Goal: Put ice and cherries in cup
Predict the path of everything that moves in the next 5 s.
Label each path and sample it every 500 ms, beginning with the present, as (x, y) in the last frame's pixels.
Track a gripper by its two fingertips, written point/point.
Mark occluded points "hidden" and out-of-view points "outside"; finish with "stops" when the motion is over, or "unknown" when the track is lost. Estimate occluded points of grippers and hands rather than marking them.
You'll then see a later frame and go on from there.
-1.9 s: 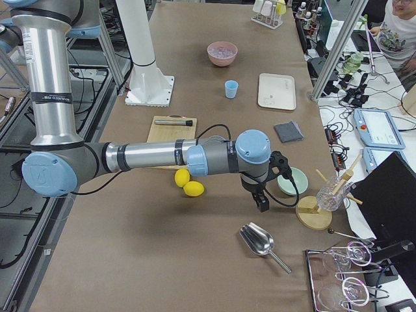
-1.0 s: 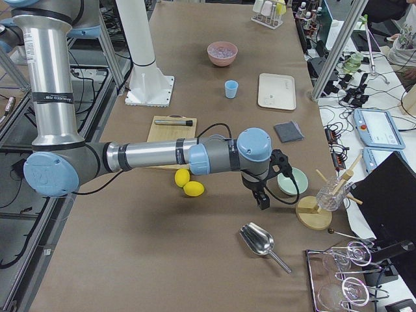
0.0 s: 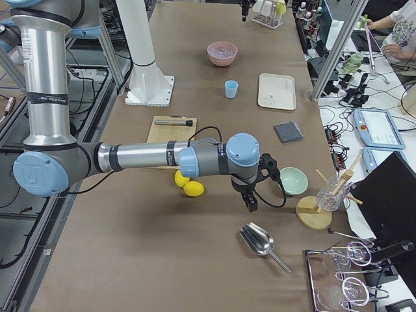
clear ice cube: (218, 55) (218, 55) (218, 55) (218, 55) (218, 55) (218, 55) (218, 55) (218, 55) (224, 58) (231, 62) (235, 68)
robot's left gripper: (245, 17)/(243, 23) (240, 26)/(238, 33) (230, 39)/(228, 47) (224, 48)/(222, 56) (221, 51)/(220, 58) (219, 54)/(217, 61) (218, 56)/(217, 61) (218, 56)/(217, 60) (223, 54)/(222, 57) (232, 55)/(231, 59) (236, 74)/(235, 78)
robot's right gripper: (240, 185)/(250, 206) (247, 177)/(259, 197) (251, 172)/(263, 192) (255, 172)/(267, 193) (251, 173)/(263, 194) (244, 174)/(255, 194) (242, 176)/(253, 196) (242, 175)/(253, 195) (243, 172)/(255, 193) stops

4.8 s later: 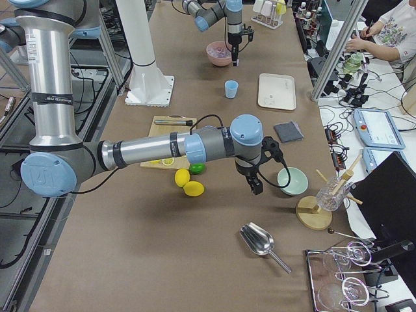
clear ice cube: (236, 64) (235, 74) (233, 84) hidden hidden hidden hidden hidden hidden hidden hidden
robot's left gripper: (236, 67)/(235, 71) (236, 82)/(235, 86) (234, 84)/(233, 88) (234, 83)/(233, 87) (234, 83)/(232, 87) (234, 71)/(232, 77) (229, 45)/(229, 51) (220, 44)/(222, 51) (214, 48)/(216, 55) (213, 51)/(214, 57) (213, 53)/(213, 57)

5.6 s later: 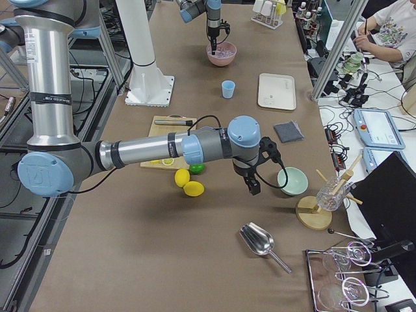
clear ice cube: (214, 53) (224, 52) (235, 63) (235, 76) (233, 81) (231, 85) hidden hidden hidden hidden hidden
robot's left gripper: (213, 54)/(213, 56) (222, 52)/(222, 54) (236, 63)/(235, 65) (235, 78)/(235, 80) (231, 83)/(231, 86) (233, 80)/(233, 87) (243, 57)/(245, 64) (246, 36)/(248, 42) (246, 30)/(246, 37) stops
robot's right gripper: (241, 171)/(252, 191) (241, 171)/(252, 191) (241, 170)/(252, 190) (242, 169)/(253, 189) (242, 169)/(254, 189) (242, 168)/(254, 188) (245, 160)/(256, 179) (247, 135)/(255, 152) (240, 125)/(245, 138) (239, 128)/(244, 141) (239, 132)/(244, 145)

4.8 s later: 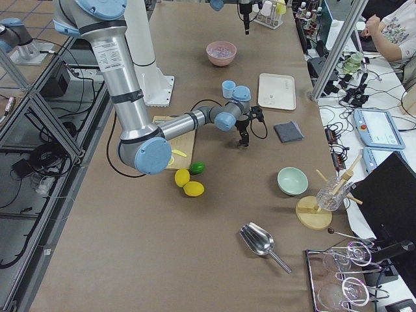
pair of dark cherries: (243, 143) (242, 142) (242, 141) (241, 140) (241, 139) (242, 139) (242, 139) (242, 139) (243, 135) (243, 123) (241, 91)
robot's right gripper: (239, 131)/(244, 143) (239, 133)/(244, 145) (242, 139)/(243, 142) (243, 140)/(243, 140) (242, 139)/(243, 140) (241, 132)/(245, 142) (239, 133)/(244, 144) (241, 138)/(243, 141) (242, 140)/(242, 140) (242, 125)/(243, 125) (242, 90)/(242, 90)

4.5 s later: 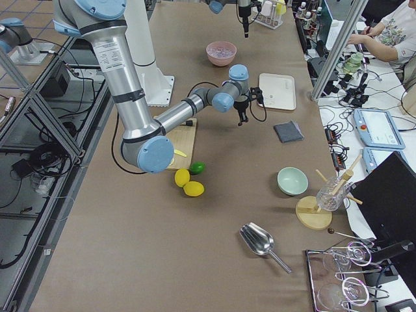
pair of dark cherries: (243, 122) (241, 88) (234, 81) (226, 77) (227, 81) (228, 87) hidden hidden hidden hidden (229, 87)
robot's left gripper: (245, 33)/(246, 39) (245, 33)/(246, 39) (245, 35)/(245, 41) (245, 36)/(245, 42) (245, 36)/(245, 42) (245, 37)/(245, 43) (245, 37)/(245, 43) (248, 28)/(249, 33) (253, 2)/(252, 9) outside outside
robot's right gripper: (242, 122)/(243, 123) (241, 87)/(241, 88) (230, 75)/(230, 75) (225, 76)/(225, 77) (226, 79)/(226, 79) (227, 79)/(227, 81) (232, 73)/(232, 80) (262, 82)/(263, 92) (271, 124)/(276, 139) (261, 150)/(269, 167) (260, 157)/(268, 175)

